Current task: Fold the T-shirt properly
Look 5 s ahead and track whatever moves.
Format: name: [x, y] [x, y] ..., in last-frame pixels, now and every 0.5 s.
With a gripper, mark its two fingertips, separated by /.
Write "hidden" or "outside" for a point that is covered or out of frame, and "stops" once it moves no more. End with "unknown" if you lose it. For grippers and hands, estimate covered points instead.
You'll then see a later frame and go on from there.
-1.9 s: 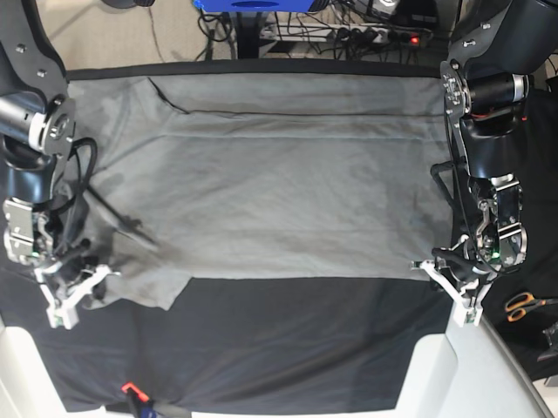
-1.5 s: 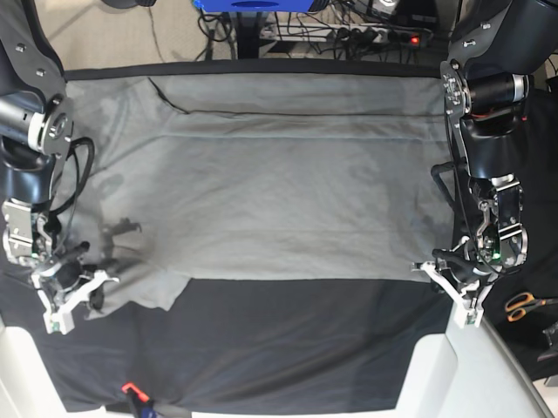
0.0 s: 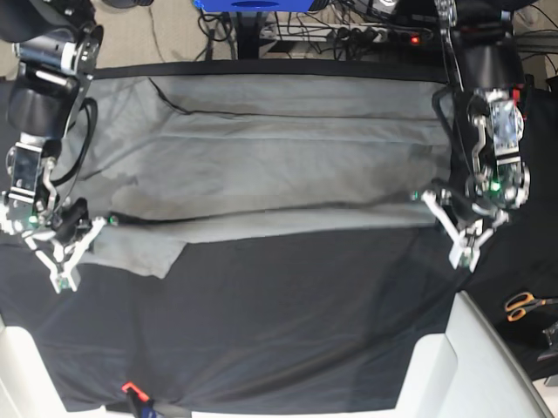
grey T-shirt: [256, 159] [255, 153] [253, 146] [251, 142] [248, 139] [246, 138] stops
robot's left gripper: [441, 231]/[439, 231] [446, 205]/[445, 205] [445, 186]/[443, 186] [444, 179]/[443, 178] [444, 172]/[442, 171] [447, 165]/[446, 164] [446, 159]/[445, 158] [446, 156]/[445, 155] [446, 153]/[444, 152] [468, 166]/[427, 147] [506, 141]/[468, 136]
robot's right gripper: [90, 252]/[89, 252] [79, 223]/[77, 224] [80, 195]/[79, 196] [75, 182]/[74, 182] [80, 165]/[79, 165] [79, 159]/[78, 159] [81, 148]/[80, 148] [88, 141]/[87, 142] [84, 135]/[67, 136] [78, 139]/[45, 138] [55, 148]/[23, 143]

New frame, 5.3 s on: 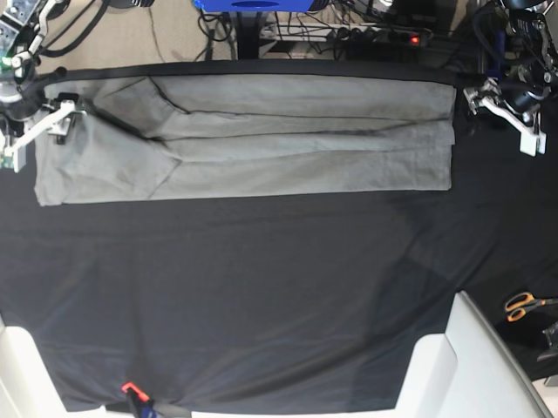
grey T-shirt: [244, 137] [244, 137] [244, 137] [251, 137] [258, 137] [249, 137] [236, 137] [226, 137] stops
robot's left gripper: [491, 129]/[458, 133] [458, 138]/[427, 142] [428, 144]/[421, 144] [458, 152]/[456, 152] [443, 155]/[440, 154] [366, 141]/[363, 141] [323, 154]/[320, 154] [302, 161]/[298, 160] [278, 157]/[274, 156] [263, 150]/[227, 139] [215, 177]/[177, 154]

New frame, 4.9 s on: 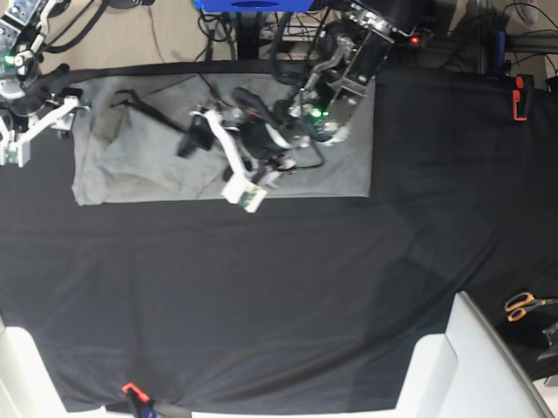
robot's left gripper: [218, 176]/[180, 154] [287, 139]/[284, 137] [324, 131]/[324, 131] [435, 145]/[435, 145] [493, 98]/[493, 98] [495, 100]/[495, 100] [496, 100]/[495, 100] [496, 100]/[495, 100] [496, 100]/[495, 100] [492, 95]/[492, 95] [492, 94]/[491, 94]
robot's right gripper: [63, 140]/[31, 136] [73, 147]/[39, 147] [78, 148]/[44, 151] [163, 116]/[129, 132] [247, 88]/[219, 111] [255, 82]/[228, 104] [268, 87]/[252, 103] [256, 88]/[255, 90] [247, 93]/[245, 94] [248, 90]/[227, 109] [98, 162]/[56, 162]

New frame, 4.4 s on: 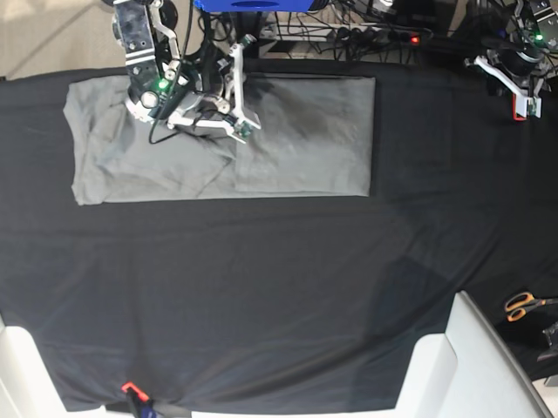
grey T-shirt: [222, 137] [222, 137] [222, 137] [222, 137] [222, 137] [217, 139] [211, 142] [206, 145] [228, 143] [245, 143] [254, 143]
robot's left gripper: [493, 94]/[493, 94] [492, 95]/[491, 95] [492, 94]/[491, 94] [492, 94]/[492, 94] [492, 94]/[491, 94] [492, 95]/[492, 95] [492, 96]/[492, 96] [489, 93]/[488, 93] [480, 104]/[479, 104] [477, 104]/[476, 104] [469, 104]/[468, 103]
robot's right gripper: [246, 84]/[236, 93] [121, 165]/[77, 174] [71, 159]/[49, 143] [119, 154]/[98, 142] [124, 155]/[104, 146] [131, 153]/[109, 143] [125, 136]/[123, 135] [88, 166]/[85, 165] [128, 180]/[124, 179] [197, 149]/[192, 150] [229, 156]/[224, 157]

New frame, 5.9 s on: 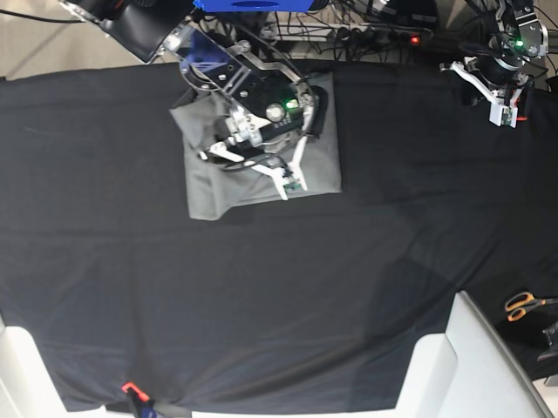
grey T-shirt: [260, 142] [262, 142] [263, 142] [264, 142] [265, 142] [266, 141] [267, 141] [267, 141] [267, 141] [269, 144] [271, 145]
robot's right gripper: [268, 145]/[264, 147] [276, 146]/[272, 148] [282, 146]/[277, 148] [290, 147]/[286, 149] [321, 139]/[293, 148] [346, 143]/[319, 152] [390, 142]/[370, 164] [265, 172]/[264, 172] [260, 136]/[260, 137] [281, 181]/[280, 181] [292, 169]/[291, 169]

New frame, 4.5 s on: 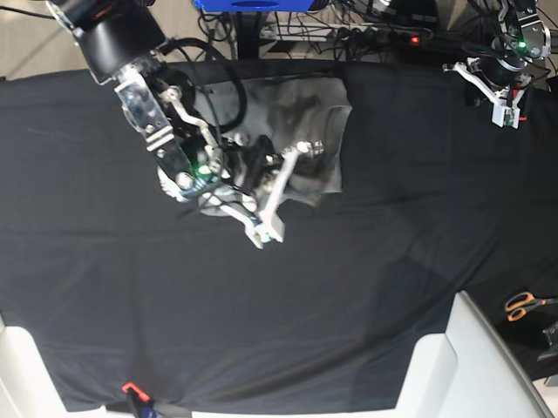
grey T-shirt: [269, 144] [271, 145] [271, 145] [271, 145] [271, 144] [271, 143] [270, 144] [269, 144] [268, 144] [268, 140] [277, 131]
robot's left gripper: [470, 104]/[469, 104] [471, 104]/[470, 104] [452, 107]/[452, 107] [450, 108]/[449, 108] [449, 107]/[449, 106] [423, 110]/[423, 110] [404, 165]/[364, 149] [351, 152]/[316, 145] [304, 158]/[265, 142] [286, 140]/[281, 138] [297, 139]/[292, 134]
robot's right gripper: [281, 181]/[280, 181] [292, 169]/[291, 169] [248, 120]/[248, 121] [254, 130]/[254, 130] [207, 139]/[206, 139] [191, 158]/[190, 158] [131, 133]/[131, 133] [138, 128]/[138, 128] [138, 129]/[137, 129] [138, 129]/[137, 129] [133, 133]/[133, 133]

